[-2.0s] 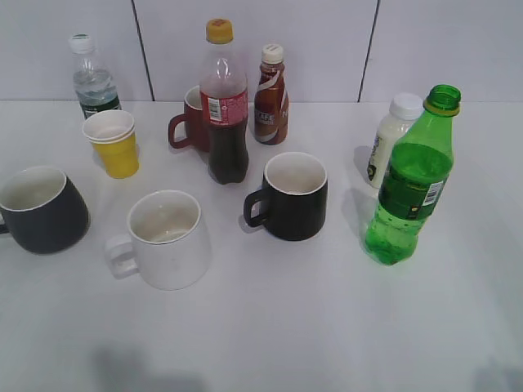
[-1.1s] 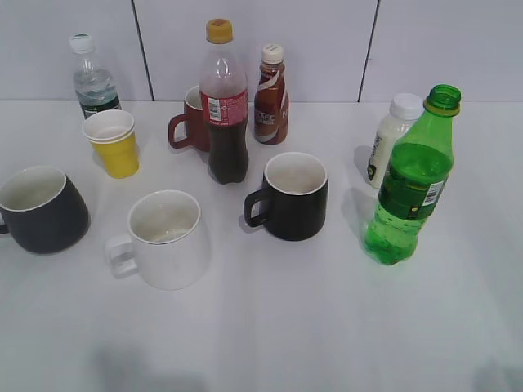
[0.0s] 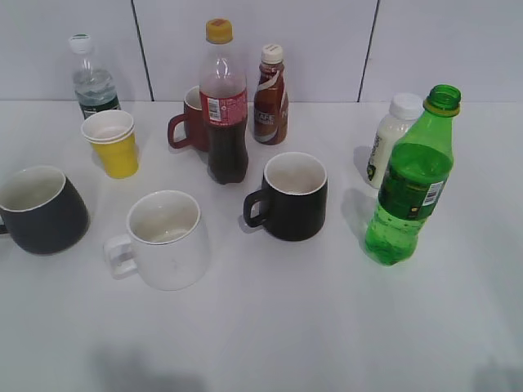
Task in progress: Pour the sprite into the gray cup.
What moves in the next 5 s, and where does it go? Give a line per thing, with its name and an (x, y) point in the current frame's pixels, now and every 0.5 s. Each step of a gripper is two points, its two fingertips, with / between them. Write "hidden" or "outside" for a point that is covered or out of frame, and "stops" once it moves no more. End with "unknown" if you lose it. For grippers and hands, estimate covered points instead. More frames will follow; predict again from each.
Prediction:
dark gray mug: (43, 210) (43, 210) (43, 210) (43, 209) (44, 206) (45, 201) (46, 195) (59, 197) (78, 203) stops
robot's left gripper: outside outside outside outside outside/(13, 206) outside/(7, 192) outside/(15, 174) (18, 181)/(34, 190) (18, 191)/(38, 201) (28, 186)/(47, 197) (38, 179)/(55, 188)

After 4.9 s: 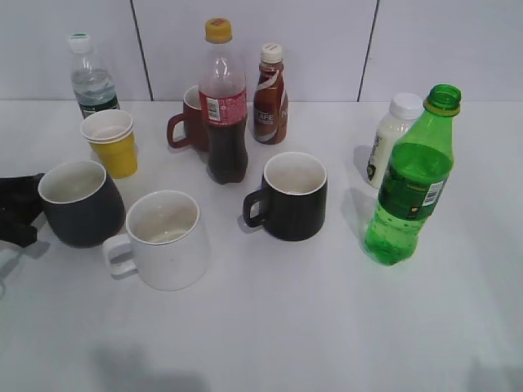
dark gray mug: (81, 203) (79, 204) (67, 190) (39, 151) (46, 137) (61, 125) (66, 123) (82, 138) (136, 185) (190, 198) (220, 201)
green Sprite bottle: (412, 179) (412, 179) (412, 179) (412, 179) (412, 179) (412, 179) (412, 179) (404, 177) (384, 177) (335, 131) (324, 108)
robot's left gripper: (38, 184)/(55, 193) (50, 183)/(53, 185) (39, 166)/(43, 168) outside (8, 119)/(12, 120) (11, 89)/(15, 91) (28, 91)/(32, 93) (31, 94)/(36, 96) (102, 144)/(106, 147) (166, 150)/(169, 154) (183, 146)/(186, 150)
robot's right gripper: outside outside outside outside outside (466, 216)/(509, 208) (410, 211)/(465, 199) (372, 196)/(407, 190) (360, 206)/(387, 189) (325, 157)/(343, 126) (324, 124)/(332, 86)

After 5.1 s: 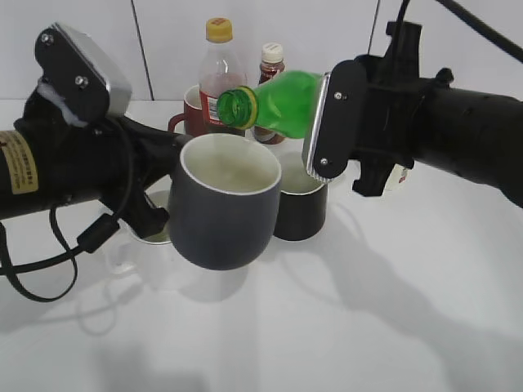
dark gray mug: (224, 201) (226, 203) (226, 203) (205, 184) (158, 141) (111, 98) (73, 95) (48, 152) (37, 193) (42, 201) (45, 203)
green Sprite bottle: (324, 106) (324, 89) (324, 82) (345, 90) (395, 106) (444, 122) (475, 136) (478, 147) (479, 149) (477, 146) (473, 156)
robot's left gripper: (186, 148)/(189, 152) (188, 149)/(191, 153) (188, 149)/(191, 153) (188, 149)/(191, 153) (189, 148)/(193, 152) (129, 70)/(133, 73) outside/(4, 76) (1, 143)/(5, 144) outside outside/(6, 202) outside/(4, 237)
robot's right gripper: (326, 116)/(334, 78) (335, 95)/(339, 56) (338, 85)/(342, 45) (338, 85)/(342, 45) (329, 108)/(340, 70) (360, 97)/(394, 80) (447, 170)/(483, 167) (443, 168)/(479, 165) (439, 170)/(475, 167) (436, 166)/(472, 163) (437, 172)/(472, 171)

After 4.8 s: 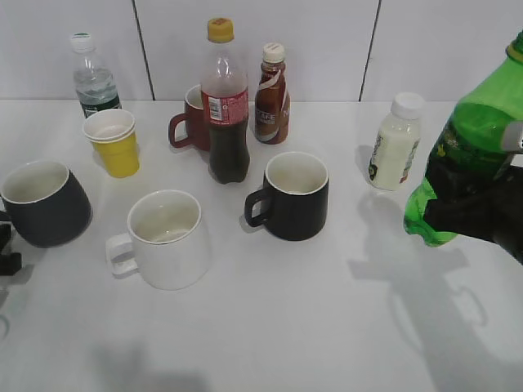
green Sprite bottle: (476, 146) (469, 171) (455, 173) (447, 175) stops
robot's left gripper: outside/(7, 225) outside outside outside outside outside outside stops
robot's right gripper: (435, 167)/(471, 164) (438, 190)/(473, 190) (424, 191)/(457, 191) (413, 191)/(467, 190) (433, 77)/(497, 68) outside outside (382, 98)/(420, 78) outside outside outside

